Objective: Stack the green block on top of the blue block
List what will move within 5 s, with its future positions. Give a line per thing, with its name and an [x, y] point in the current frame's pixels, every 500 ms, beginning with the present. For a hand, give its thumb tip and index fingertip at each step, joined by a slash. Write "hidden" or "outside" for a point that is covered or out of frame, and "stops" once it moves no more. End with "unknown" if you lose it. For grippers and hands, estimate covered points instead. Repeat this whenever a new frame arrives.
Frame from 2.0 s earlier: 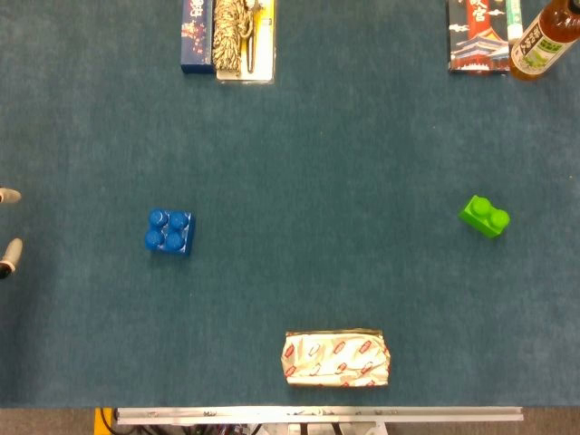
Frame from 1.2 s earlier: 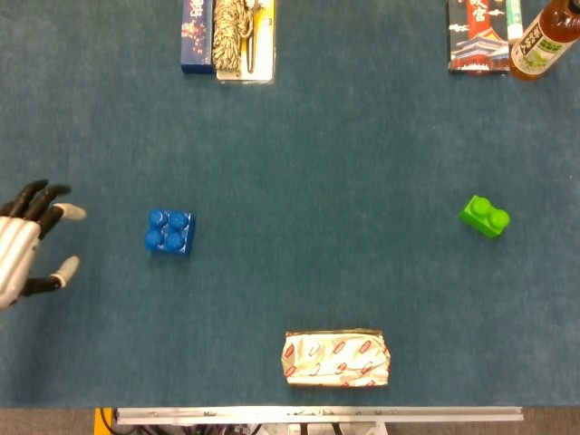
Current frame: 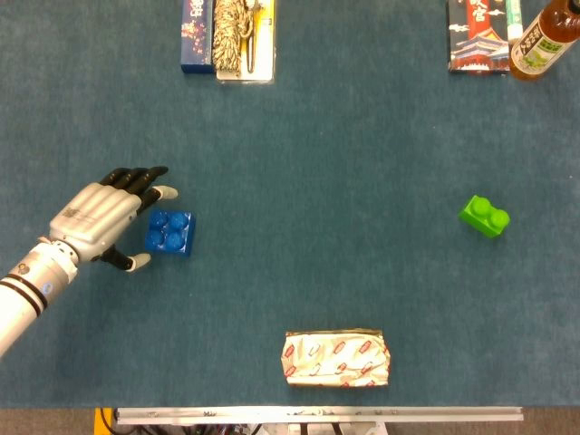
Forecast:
blue block: [169, 232] [169, 232] [169, 232] [169, 232] [170, 234] [175, 231] [203, 221] [242, 211] [261, 197] [278, 184] [299, 183]
left robot hand: [148, 257]/[175, 194] [150, 262]/[179, 198] [155, 254]/[179, 194] [154, 256]/[177, 202] [155, 256]/[172, 210] [160, 253]/[176, 208] [188, 243]/[205, 197] [225, 232]/[244, 187] [247, 219]/[261, 173] [266, 207]/[275, 160] [287, 207]/[294, 160]

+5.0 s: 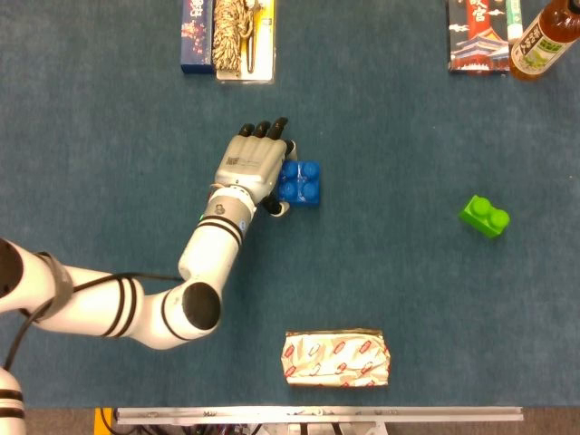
blue block: [299, 183] [306, 186] [313, 192] stops
left robot hand: [287, 207]/[294, 160] [295, 209]/[300, 162] [300, 217]/[309, 165] [286, 217]/[300, 144] [217, 208]/[229, 130] [169, 224]/[187, 150] [86, 269]/[103, 208] [61, 267]/[70, 207] [56, 264]/[62, 204] stops
right robot hand: outside outside outside outside outside outside outside outside outside [521, 237]/[517, 150] [503, 236]/[493, 152]

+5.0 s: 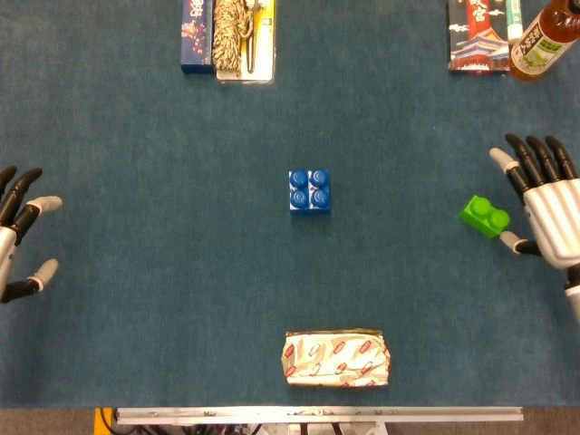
green block: [485, 217] [485, 217] [485, 217] [486, 214] [490, 207] [490, 207] [489, 205] [487, 203] [479, 201] [457, 190] [427, 175]
left robot hand: [54, 262]/[60, 202] [54, 262]/[59, 202] [53, 261]/[57, 200] [52, 260]/[55, 199] [52, 260]/[55, 199] [51, 259]/[54, 198] [51, 259]/[54, 199] [51, 260]/[55, 199] [49, 259]/[53, 199] [38, 256]/[41, 195] [0, 256]/[1, 189]
right robot hand: [503, 236]/[493, 152] [494, 238]/[478, 158] [491, 238]/[475, 160] [492, 235]/[478, 154] [508, 217]/[499, 132] [502, 223]/[493, 164] [492, 217]/[486, 179] [488, 216]/[484, 186] [482, 214]/[478, 186] [461, 205]/[452, 176] [432, 189]/[423, 159]

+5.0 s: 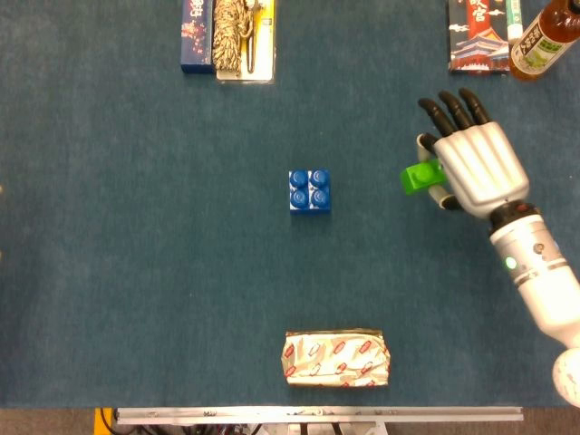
green block: [427, 175] [395, 175] [366, 175] [344, 176] [330, 173] [323, 173] [320, 171] [318, 172] [314, 177] stops
right robot hand: [432, 189]/[423, 159] [401, 188]/[388, 160] [371, 188]/[359, 160] [348, 188]/[336, 160] [334, 187]/[324, 157] [327, 187]/[317, 157] [322, 186]/[314, 155] [321, 188]/[312, 157] [318, 191]/[310, 161] stops

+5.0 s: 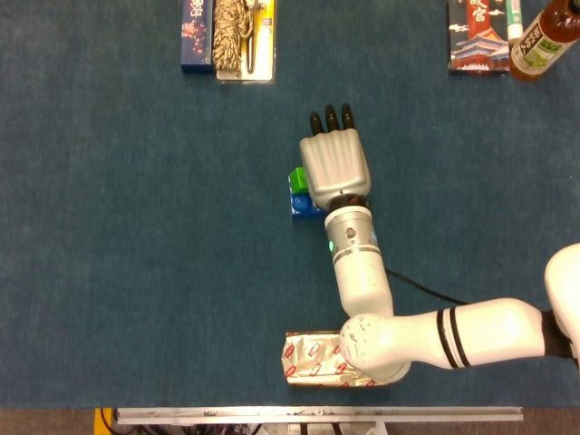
right robot hand: [315, 193]/[310, 163] [316, 192]/[310, 163] [317, 190]/[310, 160] [319, 190]/[311, 160] [317, 191]/[308, 161] [314, 192]/[305, 162] [313, 193]/[304, 163] [312, 195]/[302, 165] [312, 197]/[302, 168] [312, 200]/[299, 161] [318, 203]/[292, 133]

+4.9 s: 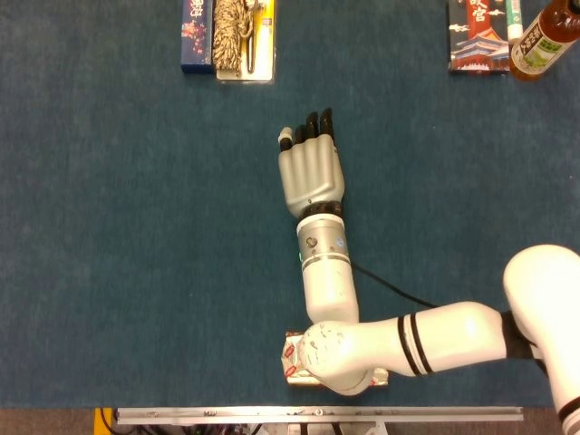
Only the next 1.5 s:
right robot hand: [312, 203]/[285, 133] [343, 202]/[316, 132] [445, 198]/[426, 129] outside

